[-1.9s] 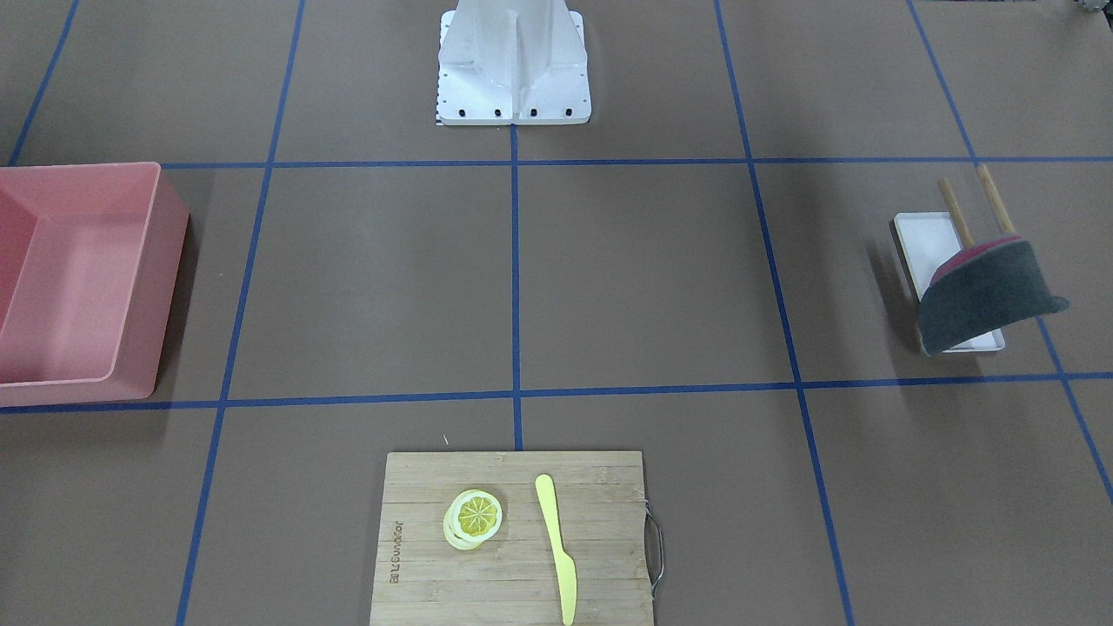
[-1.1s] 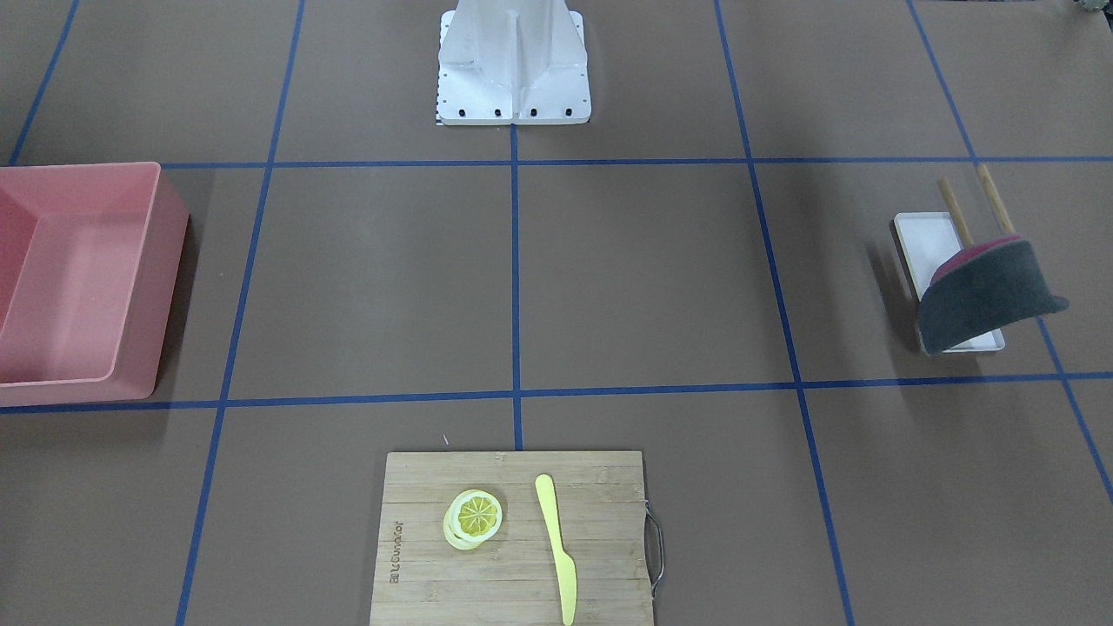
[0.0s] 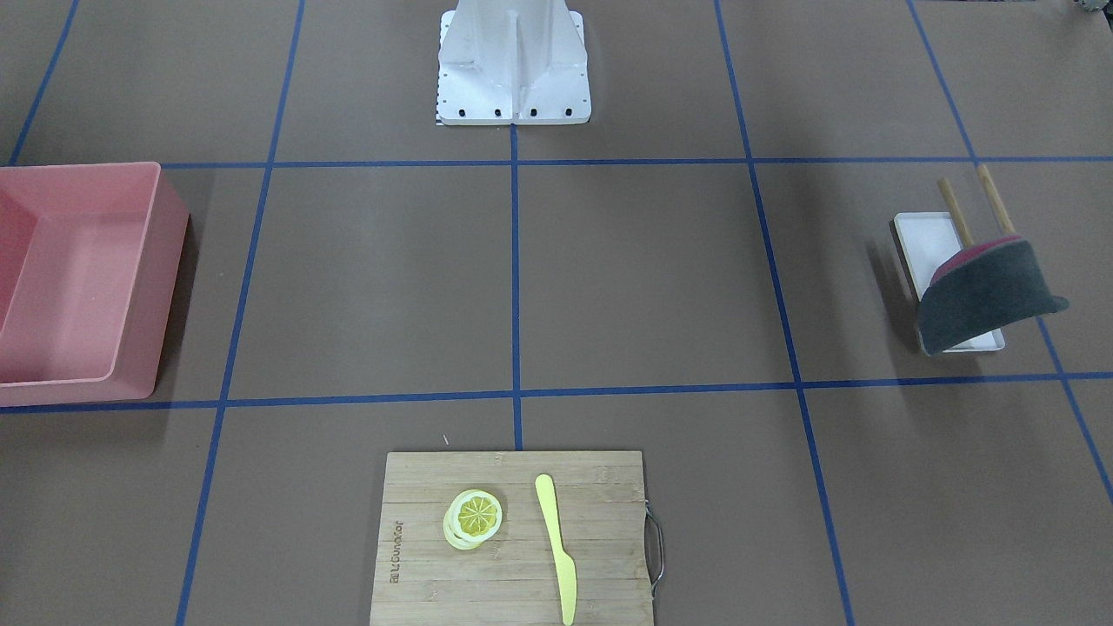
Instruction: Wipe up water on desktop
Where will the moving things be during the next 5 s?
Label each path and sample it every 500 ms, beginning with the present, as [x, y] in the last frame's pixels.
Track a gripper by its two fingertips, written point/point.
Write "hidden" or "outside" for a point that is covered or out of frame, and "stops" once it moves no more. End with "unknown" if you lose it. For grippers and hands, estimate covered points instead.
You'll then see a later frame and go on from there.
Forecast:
robot's left gripper: outside outside outside outside/[1110, 278] outside/[1069, 271] [1083, 291]/[1034, 282] [1069, 295]/[1031, 287] [1060, 294]/[1031, 288] [1060, 294]/[1031, 288] [1058, 294]/[1029, 288] [1045, 294]/[1024, 289]

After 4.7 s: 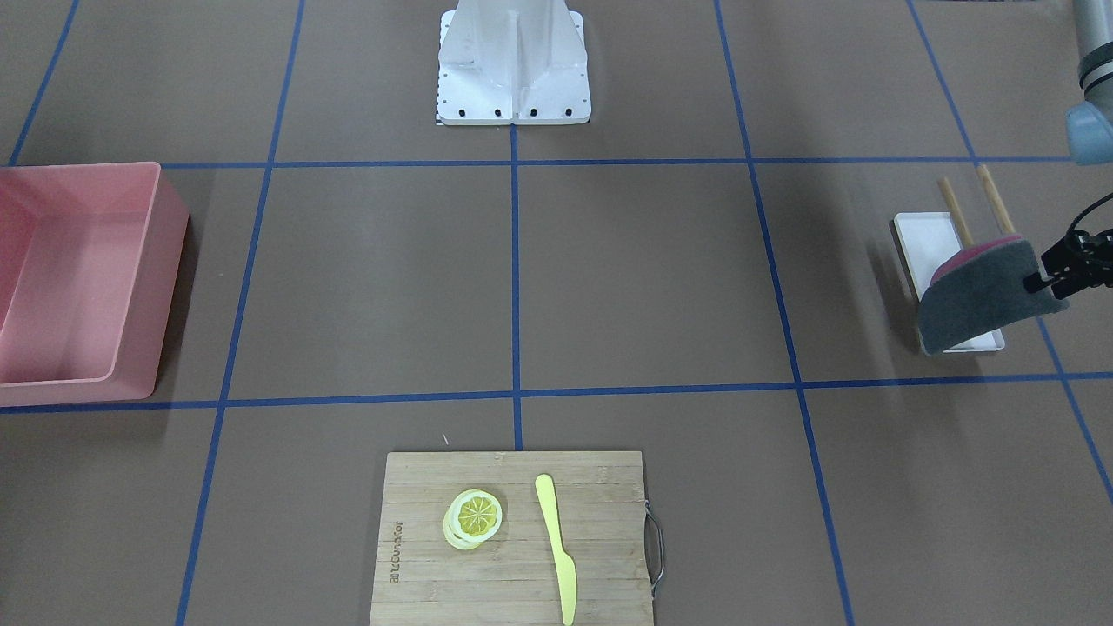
gray and pink cloth: [984, 292] [982, 291] [982, 288] [986, 280] [991, 271] [996, 263] [928, 268] [801, 281] [692, 288] [623, 316] [555, 339]
robot's left gripper: [1053, 294]/[1026, 288] [1038, 293]/[1029, 291] [1029, 287]/[1027, 287] [1039, 276]/[1037, 275] [1069, 263]/[1068, 262] [1080, 245]/[1079, 245] [982, 253]/[981, 254] [817, 276]/[815, 276] [716, 281]/[714, 281] [653, 318]/[651, 320] [574, 335]/[573, 337]
robot's right gripper: outside outside outside outside outside outside outside [83, 300]/[3, 338] [244, 290]/[170, 334] [360, 249]/[294, 293] [447, 208]/[388, 254]

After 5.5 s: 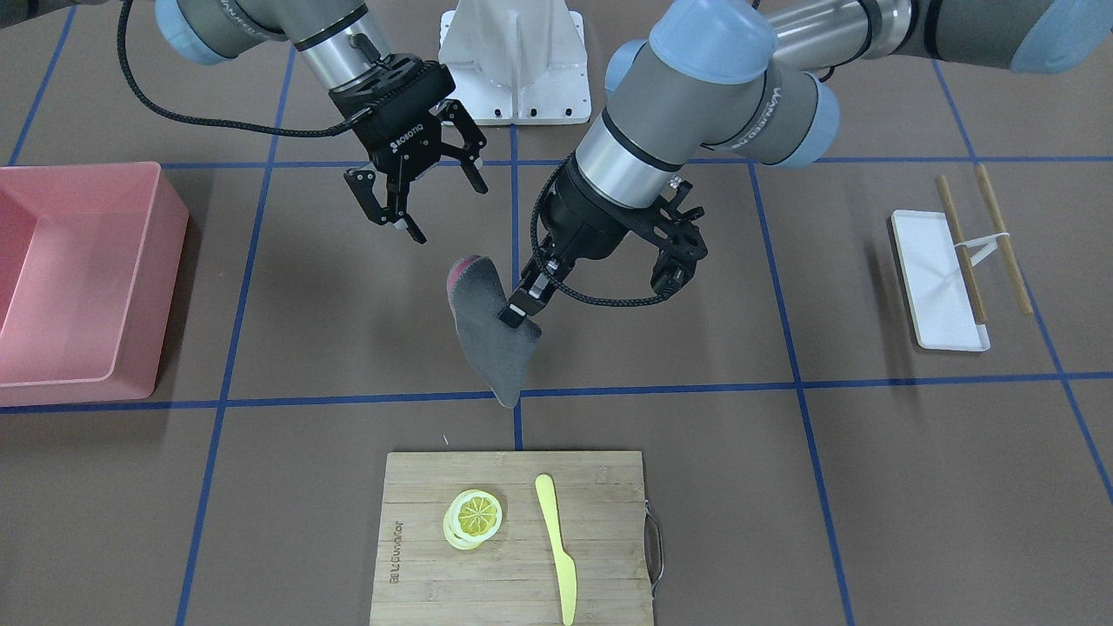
gray and pink cloth: [492, 327] [480, 290] [480, 275] [482, 261] [479, 258] [476, 255] [476, 253] [475, 251] [455, 256] [432, 262] [388, 276]
robot's left gripper: [509, 321]/[507, 323] [494, 286]/[493, 288] [495, 252]/[493, 254] [497, 251]/[496, 253] [498, 253]/[497, 254] [491, 246]/[490, 248] [486, 242]/[485, 244] [489, 244]/[488, 245] [501, 239]/[485, 255] [538, 217]/[501, 254] [606, 247]/[574, 286]
robot's right gripper: [481, 196]/[425, 241] [477, 209]/[419, 253] [473, 220]/[416, 261] [468, 234]/[431, 260] [464, 239]/[441, 256] [466, 239]/[442, 256] [464, 241]/[446, 254] [456, 247]/[454, 248] [457, 246]/[455, 247] [449, 250]/[447, 251] [363, 272]/[361, 273]

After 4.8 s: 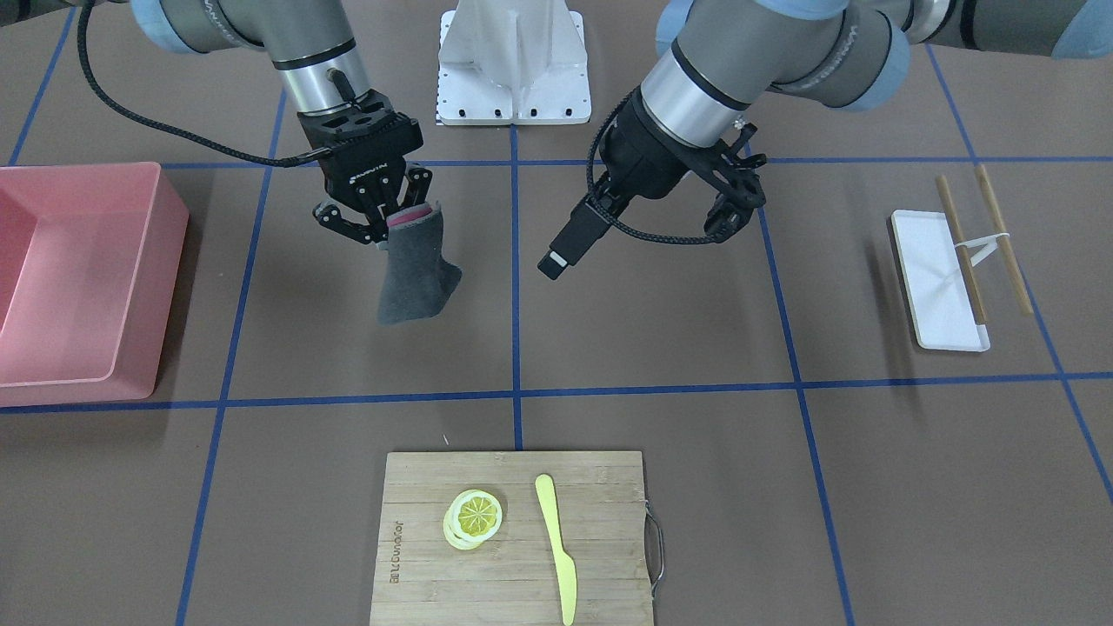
gray and pink cloth: [417, 266] [341, 292] [272, 317] [280, 318] [288, 320] [305, 308] [337, 291] [379, 272] [422, 253] [455, 228] [466, 221]
robot's left gripper: [579, 233]/[546, 273] [635, 260]/[604, 300] [691, 266]/[663, 307] [715, 273]/[687, 313] [728, 281]/[698, 320] [740, 289]/[711, 329] [754, 297]/[725, 336] [770, 301]/[742, 340] [778, 303]/[750, 342] stops
robot's right gripper: [403, 263]/[401, 264] [299, 289]/[297, 290] [245, 303]/[243, 304] [252, 312]/[250, 312] [273, 301]/[272, 302] [304, 286]/[303, 287] [337, 271]/[336, 272] [381, 254]/[380, 255] [429, 236]/[428, 237] [453, 207]/[452, 208] [457, 202]/[455, 204]

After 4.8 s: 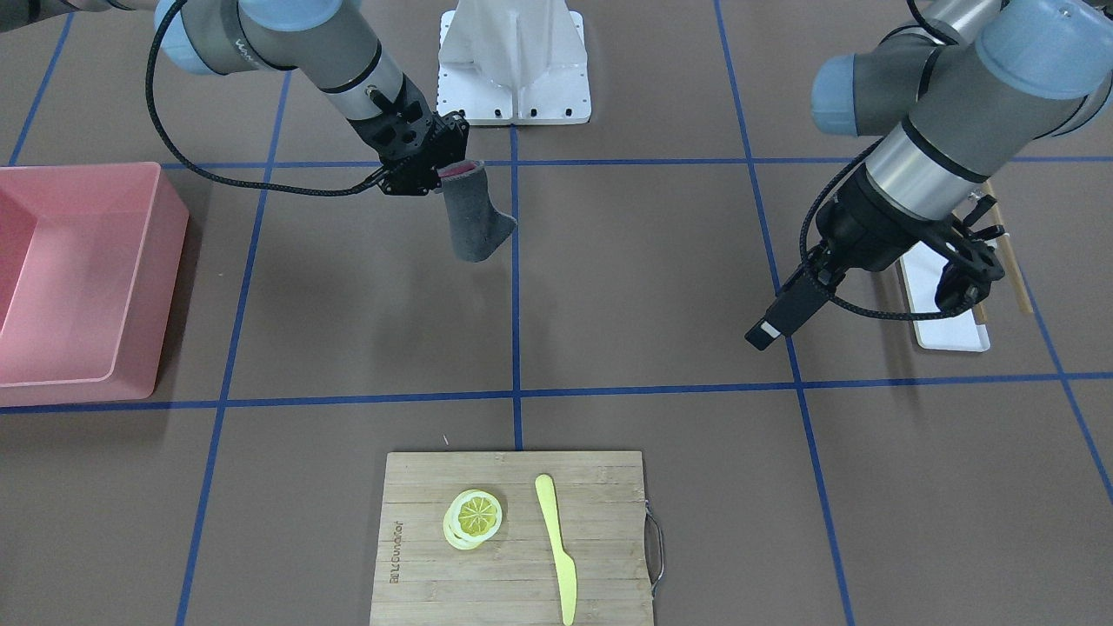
gray and pink cloth: [475, 212] [452, 236] [428, 260] [402, 283] [373, 306] [336, 326] [294, 345] [207, 318] [119, 288] [52, 268] [66, 285]
robot's right gripper: [457, 195]/[455, 196] [455, 219]/[454, 220] [418, 243]/[416, 244] [379, 284]/[377, 285] [343, 307]/[342, 308] [311, 322]/[309, 322] [267, 336]/[265, 337] [230, 324]/[228, 325] [150, 274]/[148, 274] [7, 228]/[4, 229] outside

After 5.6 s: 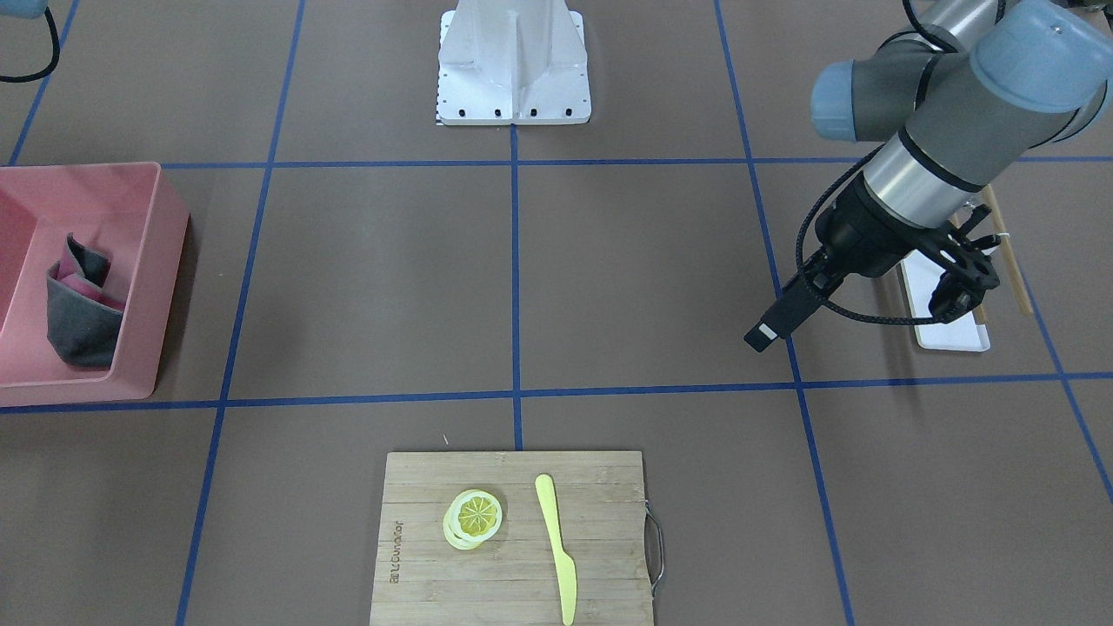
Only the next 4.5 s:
robot's left gripper: [785, 308]/[754, 344] [881, 293]/[838, 310] [1100, 273]/[1040, 278] outside outside outside outside stops

